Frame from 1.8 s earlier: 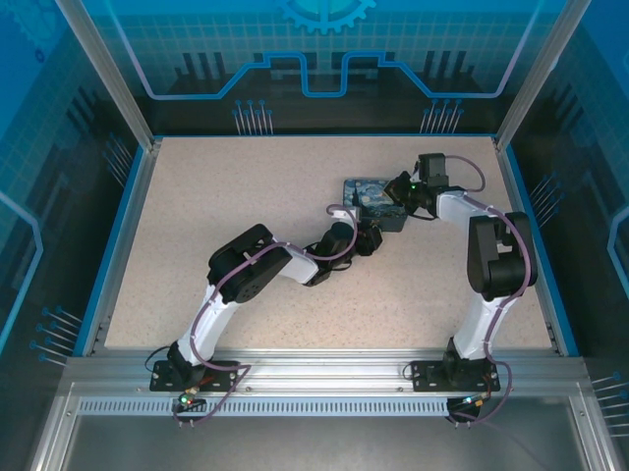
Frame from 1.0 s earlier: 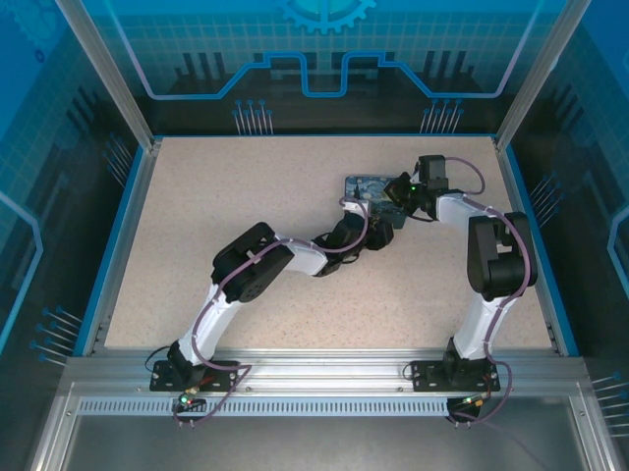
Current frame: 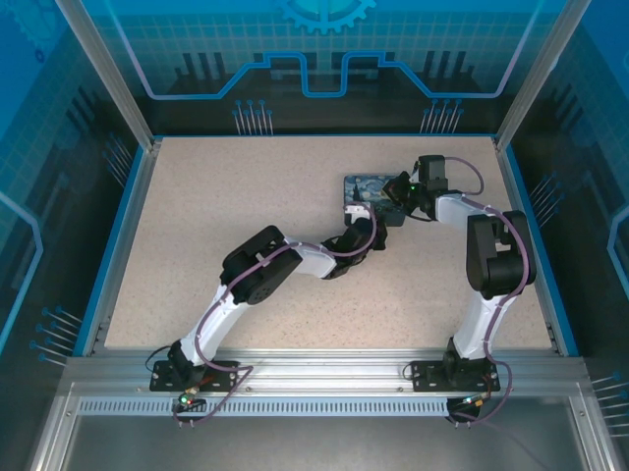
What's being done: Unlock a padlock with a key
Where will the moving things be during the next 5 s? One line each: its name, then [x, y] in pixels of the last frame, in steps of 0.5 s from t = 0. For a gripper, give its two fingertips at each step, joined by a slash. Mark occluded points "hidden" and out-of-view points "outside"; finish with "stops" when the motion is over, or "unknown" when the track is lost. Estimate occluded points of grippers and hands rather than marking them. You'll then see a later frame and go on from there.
blue Starry Night tin box: [374, 200] [368, 205] [353, 217] [347, 223] [347, 222] [348, 222] [352, 223] [357, 224] stops
robot's left gripper: [377, 222]/[380, 222] [366, 226]/[368, 226] [353, 239]/[355, 238] [344, 243]/[346, 242] [344, 243]/[346, 242] [346, 239]/[347, 238] [353, 232]/[354, 231] [355, 231]/[356, 229] stops
robot's right gripper: [388, 188]/[388, 189] [379, 194]/[379, 195] [367, 202]/[367, 203] [378, 204]/[379, 205] [384, 252]/[384, 253] [378, 254]/[378, 255] [376, 248]/[376, 248] [376, 244]/[376, 244] [373, 239]/[373, 240] stops

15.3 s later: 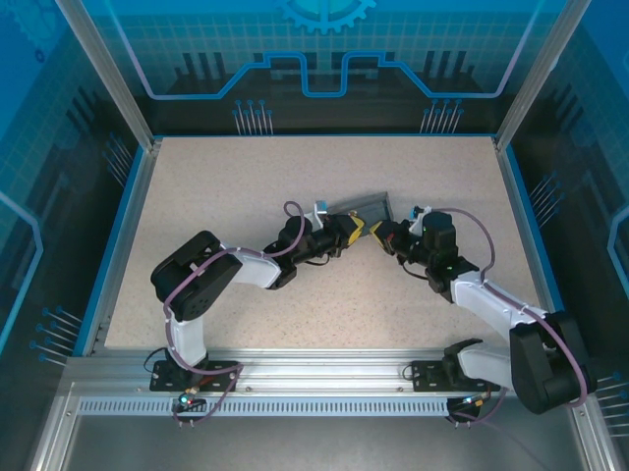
small blue padlock: [364, 231] [362, 232] [362, 233] [362, 233] [362, 233] [362, 233] [363, 234] [364, 235] [365, 236] [367, 240] [368, 244]
small metal key: [372, 236] [371, 237] [371, 238] [371, 238] [371, 238] [371, 239] [372, 240] [373, 242] [374, 243] [375, 247] [374, 252]
robot's left gripper: [361, 222]/[361, 220] [360, 222]/[361, 221] [360, 224]/[361, 222] [360, 224]/[361, 222] [360, 224]/[360, 222] [360, 224]/[361, 222] [361, 226]/[361, 224] [362, 227]/[362, 225] [362, 228]/[363, 226] [365, 230]/[366, 229] [366, 236]/[366, 234]
robot's right gripper: [376, 225]/[376, 226] [375, 227]/[375, 227] [374, 228]/[374, 229] [374, 228]/[374, 229] [374, 229]/[374, 230] [376, 227]/[376, 227] [376, 230]/[377, 230] [377, 232]/[377, 232] [378, 232]/[378, 232] [381, 235]/[381, 235] [382, 241]/[382, 242]

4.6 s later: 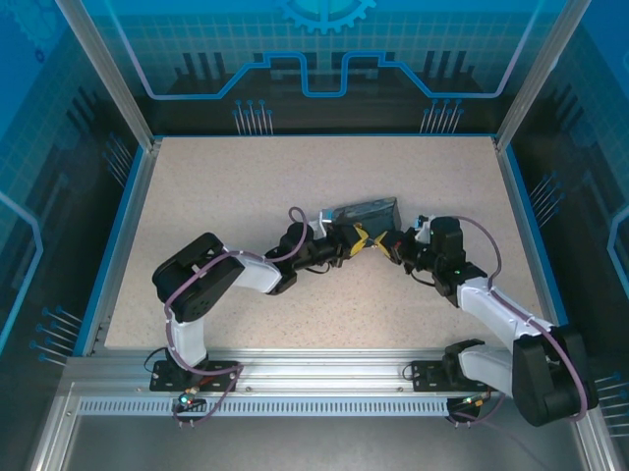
blue Starry Night tin box: [368, 224] [368, 223] [369, 224] [369, 223] [369, 223] [369, 223] [362, 216] [359, 215] [356, 215] [355, 215] [359, 223]
small metal key: [375, 248] [374, 252] [377, 251] [377, 249] [377, 248] [377, 246] [374, 245] [373, 249] [373, 252] [372, 254] [369, 259]
robot's left gripper: [365, 232]/[366, 231] [366, 236]/[366, 234] [367, 235]/[367, 233] [367, 235]/[368, 233] [366, 233]/[366, 231] [366, 231]/[366, 229] [363, 230]/[363, 228] [360, 234]/[361, 232] [362, 239]/[362, 237] [362, 242]/[362, 240] [361, 247]/[362, 245]
robot's right gripper: [381, 237]/[381, 237] [382, 242]/[382, 242] [382, 241]/[382, 242] [383, 240]/[383, 241] [381, 235]/[382, 236] [378, 233]/[379, 234] [375, 230]/[375, 231] [373, 232]/[374, 235] [372, 225]/[378, 240] [378, 234]/[386, 250] [377, 238]/[394, 248]

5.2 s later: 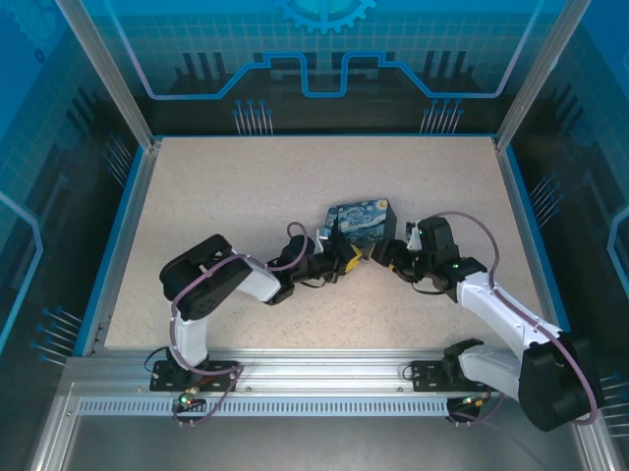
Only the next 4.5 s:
robot's left gripper: [359, 251]/[360, 249] [360, 256]/[361, 254] [361, 258]/[363, 256] [362, 255]/[363, 253] [360, 252]/[362, 251] [361, 250]/[363, 249] [359, 252]/[360, 250] [356, 262]/[358, 260] [358, 268]/[363, 264] [343, 278]/[358, 270]
robot's right gripper: [376, 251]/[389, 261] [369, 258]/[384, 261] [370, 266]/[385, 264] [367, 264]/[380, 260] [367, 260]/[371, 259] [368, 260]/[368, 260] [358, 261]/[369, 263] [365, 258]/[380, 265] [370, 256]/[385, 267] [367, 236]/[382, 247]

